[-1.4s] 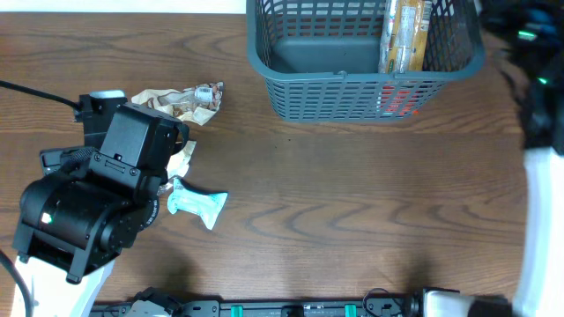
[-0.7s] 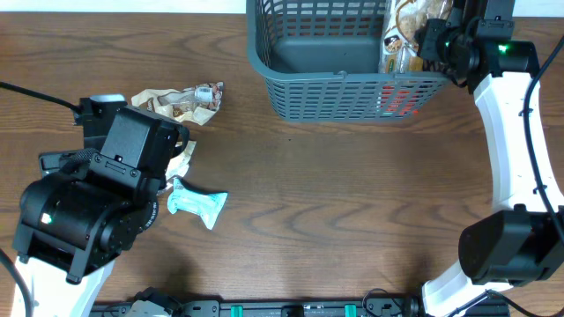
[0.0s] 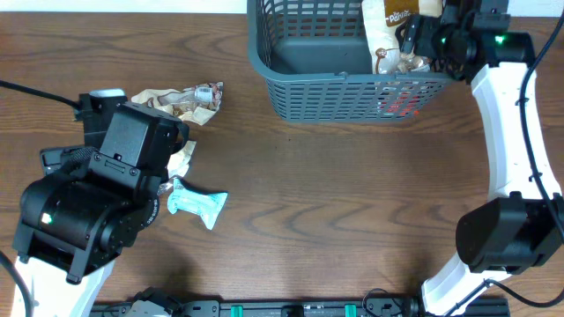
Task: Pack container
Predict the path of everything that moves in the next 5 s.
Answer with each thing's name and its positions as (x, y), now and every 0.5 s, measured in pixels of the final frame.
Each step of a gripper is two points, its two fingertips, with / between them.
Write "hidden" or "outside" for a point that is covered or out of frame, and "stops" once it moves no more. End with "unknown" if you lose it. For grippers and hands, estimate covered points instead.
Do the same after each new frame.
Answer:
crumpled beige snack bag: (178, 105) (178, 106) (179, 108) (179, 109) (180, 110) (182, 111) (197, 99) (232, 68) (268, 36) (293, 20) (305, 33)
robot's left gripper: (64, 155)/(134, 147) (70, 144)/(136, 133) (96, 73)/(146, 50) (162, 102)/(187, 68) (172, 118)/(177, 76) (182, 132)/(184, 95) (185, 118)/(185, 116) (180, 98)/(181, 96) outside outside (302, 1)/(304, 1)
robot's right gripper: (403, 29)/(442, 36) outside outside outside (562, 6)/outside (548, 14)/outside (533, 26)/outside (532, 27)/outside (532, 27)/outside (523, 27)/outside (521, 27)/outside

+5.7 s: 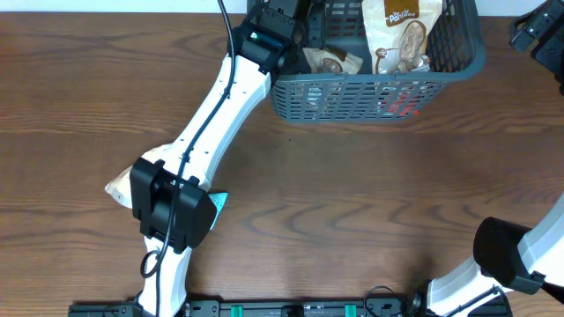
crumpled beige snack bag: (152, 174) (152, 174) (152, 174) (152, 174) (152, 174) (153, 174) (155, 174) (157, 172) (167, 129) (231, 27) (299, 27)
robot's left gripper: (290, 14)/(317, 15) outside (62, 108)/(92, 52) (131, 142)/(135, 92) (156, 196)/(151, 155) (158, 176)/(149, 136) (168, 185)/(157, 149) (163, 170)/(163, 168) (162, 124)/(162, 122) outside (307, 10)/(309, 10)

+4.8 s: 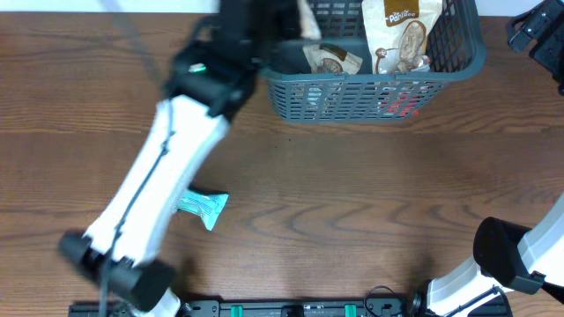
crumpled beige snack bag: (332, 63) (338, 65) (344, 66) stops
crumpled beige snack bag: (295, 19) (304, 40) (312, 60) (313, 54) (315, 48) stops
robot's left gripper: outside (306, 15)/(309, 15) (294, 12)/(322, 13) outside (125, 116)/(173, 73) (151, 177)/(161, 126) (187, 212)/(198, 169) (188, 224)/(208, 186) (187, 222)/(207, 184) (182, 224)/(199, 187) (191, 208)/(192, 206)

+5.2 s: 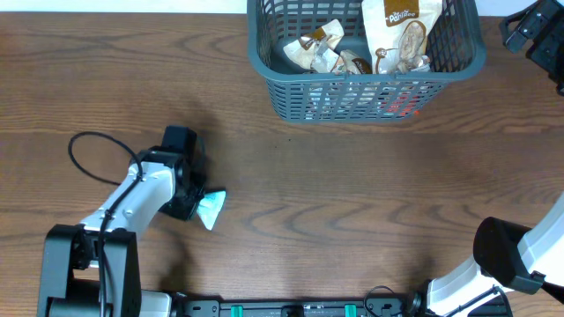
small teal packet: (196, 203) (219, 82) (264, 20) (298, 35) (293, 61) (291, 61) stops
robot's left gripper: (192, 201)/(193, 199) (214, 58)/(216, 57) outside (291, 12)/(293, 11) (277, 20)/(313, 16) outside (87, 48)/(168, 36) (27, 171)/(113, 162) (3, 202)/(92, 191) stops
robot's right gripper: (511, 27)/(560, 62) (511, 27)/(560, 62) (507, 26)/(555, 61) (505, 25)/(553, 61) (505, 25)/(553, 61) (505, 26)/(554, 60) (487, 45)/(544, 64) (440, 190)/(498, 198) (421, 247)/(477, 250) (404, 248)/(452, 258) (414, 202)/(463, 208)

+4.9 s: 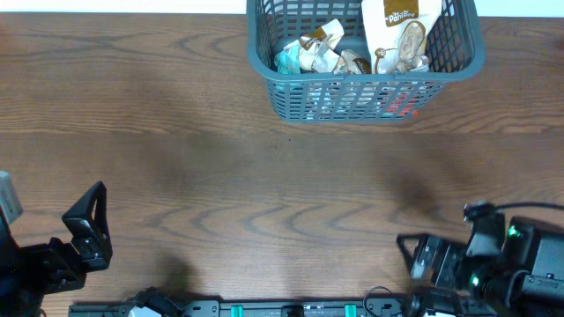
robot's left gripper: (3, 202)/(92, 191) (3, 202)/(92, 191) (3, 202)/(92, 191) (3, 202)/(92, 191) (3, 202)/(92, 191) (3, 202)/(92, 191) outside/(75, 180) (82, 152)/(145, 145) (116, 165)/(170, 162) stops
robot's right gripper: (407, 231)/(455, 242) (420, 170)/(478, 158) (383, 181)/(431, 163) (381, 187)/(428, 173) stops

